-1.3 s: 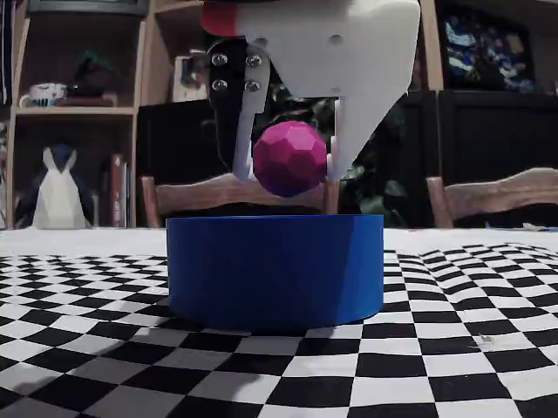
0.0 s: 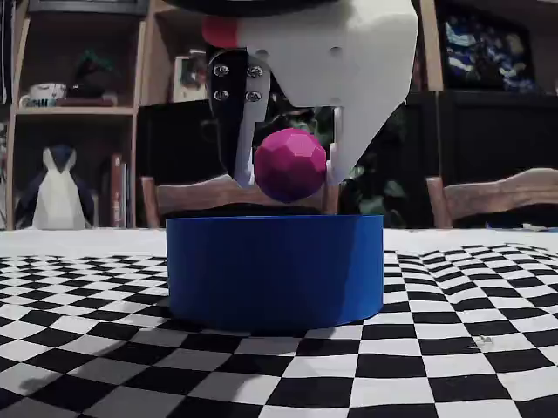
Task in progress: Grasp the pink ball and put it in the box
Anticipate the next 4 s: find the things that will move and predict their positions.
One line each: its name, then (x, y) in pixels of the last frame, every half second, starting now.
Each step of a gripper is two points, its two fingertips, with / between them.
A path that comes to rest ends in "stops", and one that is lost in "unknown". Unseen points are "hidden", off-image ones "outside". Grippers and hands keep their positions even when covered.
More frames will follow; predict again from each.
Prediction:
white robot gripper: (244, 185)/(333, 184) (221, 167)/(331, 173) (197, 148)/(330, 162) (229, 132)/(325, 145) (275, 117)/(319, 127) (313, 125)/(315, 134) (316, 225)/(319, 245) stops

